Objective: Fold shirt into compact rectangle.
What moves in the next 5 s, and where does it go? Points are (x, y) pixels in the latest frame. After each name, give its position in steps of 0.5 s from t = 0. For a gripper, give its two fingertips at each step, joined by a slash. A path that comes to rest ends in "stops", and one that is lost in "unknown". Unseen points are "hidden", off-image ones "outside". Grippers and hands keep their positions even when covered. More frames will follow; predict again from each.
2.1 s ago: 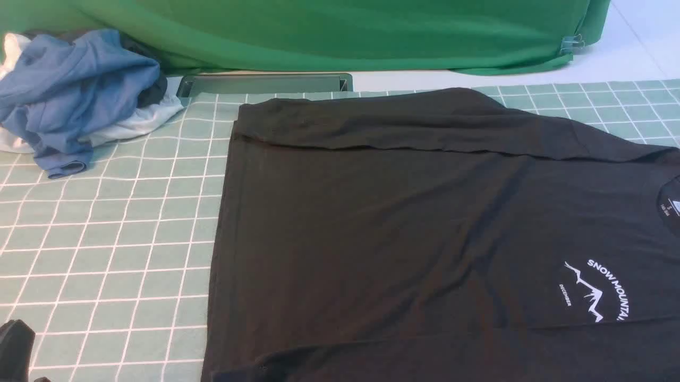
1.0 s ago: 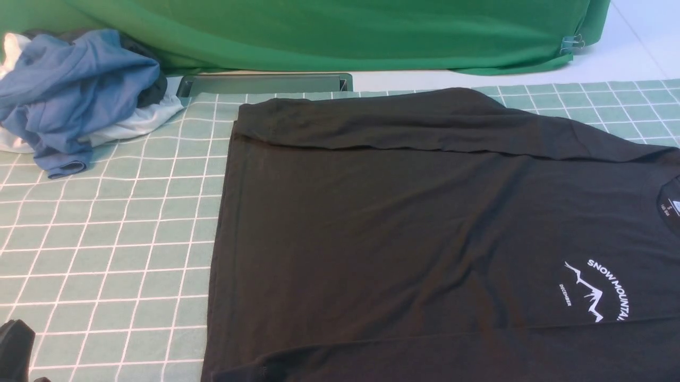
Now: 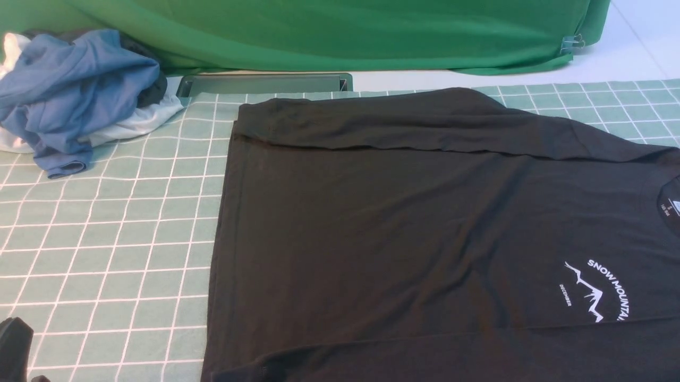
robot's left gripper: (12, 332)/(14, 331) (43, 309)/(42, 308) (11, 250)/(10, 248) outside (205, 360)/(219, 357) (199, 363)/(251, 361) outside/(261, 381) (254, 329)/(257, 329) (245, 219)/(248, 219) (242, 219)/(251, 217) (227, 100)/(255, 89)

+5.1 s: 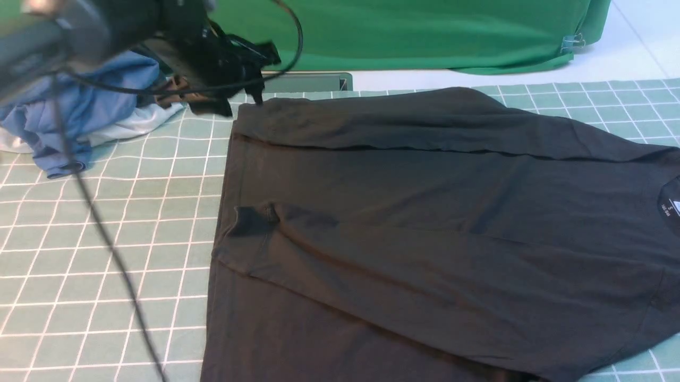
robot's left gripper: (232, 112)/(257, 103) (260, 153)/(279, 143) (268, 150)/(286, 140) (259, 150)/(278, 140) (259, 144)/(281, 130) (252, 123)/(271, 110) (264, 87)/(265, 86) (239, 65)/(240, 64) (228, 209)/(230, 208) (208, 229)/(220, 225) (195, 200)/(222, 191)

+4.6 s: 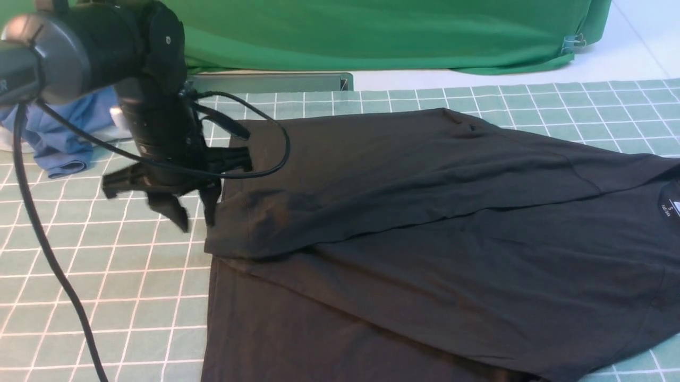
robot's left gripper: (189, 225)/(208, 222) (184, 229)/(213, 219) outside outside outside outside outside outside outside stops
robot's right gripper: outside outside outside outside outside outside outside (630, 347)/(671, 318) outside/(583, 366) outside/(563, 350) outside/(554, 355)

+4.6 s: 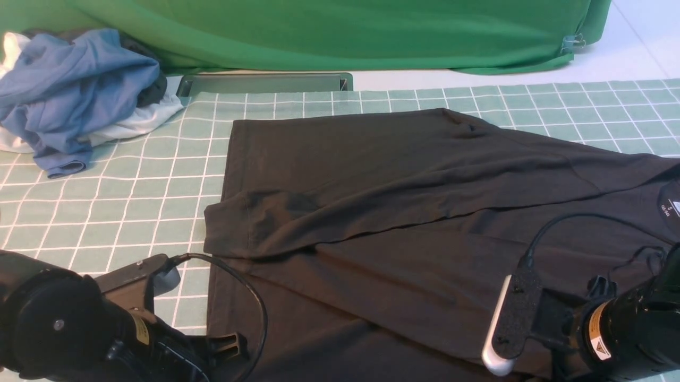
black long-sleeve shirt: (440, 255) (438, 258) (436, 262) (432, 242) (430, 210) (426, 192) stops
robot's left gripper: outside outside outside (188, 354)/(191, 353) (202, 183)/(204, 182) (232, 139)/(234, 138) (206, 123)/(232, 112) (201, 146)/(202, 145) (189, 174)/(191, 174) (202, 170)/(203, 170) (203, 175)/(204, 174)
robot's right gripper: outside/(558, 344) outside/(552, 365) outside (537, 329)/(539, 324) (495, 170)/(498, 167) (475, 131)/(479, 128) (470, 105)/(489, 90) (577, 76)/(579, 75) outside (672, 243)/outside outside

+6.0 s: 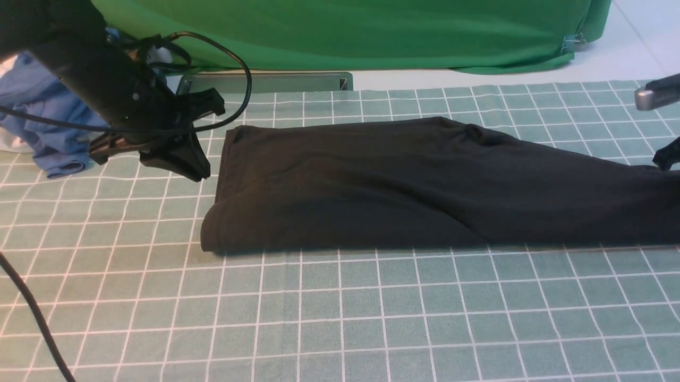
black long-sleeve shirt: (427, 189) (428, 188) (429, 188) (429, 188) (429, 188) (430, 193) (416, 257) (438, 271) (465, 275) (481, 264) (446, 264)
robot's left gripper: (203, 172)/(204, 171) (202, 170)/(203, 169) (177, 111)/(179, 111) (195, 202)/(222, 191) (200, 242)/(246, 222) (221, 248)/(226, 247) (189, 331)/(194, 329) (210, 348)/(216, 346) (217, 328)/(254, 310) (184, 236)/(214, 227) (181, 207)/(182, 207)
robot's right gripper: outside (679, 168)/outside outside (660, 205)/outside (654, 202)/outside (670, 211)/(677, 212) outside outside outside outside (409, 166)/(416, 167)

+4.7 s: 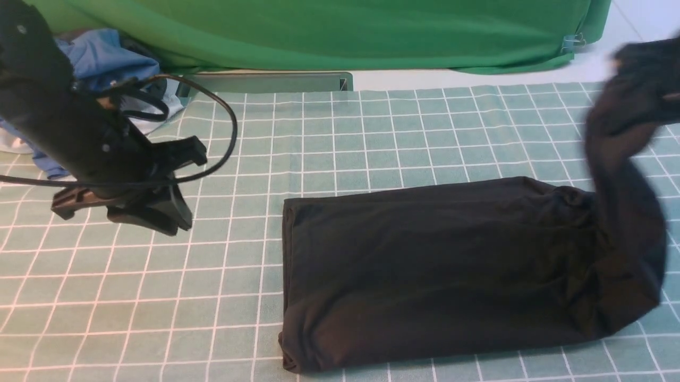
black long-sleeve shirt: (483, 260) (422, 267) (420, 269) stops
robot's left gripper: (178, 225)/(186, 223) (182, 206)/(184, 206) (179, 206)/(189, 202) (179, 205)/(191, 200) (180, 201)/(193, 196) (180, 200)/(193, 195) (183, 215)/(188, 213) (185, 209)/(187, 208) (185, 192)/(186, 191) (161, 197)/(163, 197) (88, 245)/(90, 245)
robot's right gripper: (603, 127)/(610, 128) (329, 213)/(341, 212) (349, 209)/(374, 204) (613, 15)/(616, 13) outside outside outside outside outside outside outside

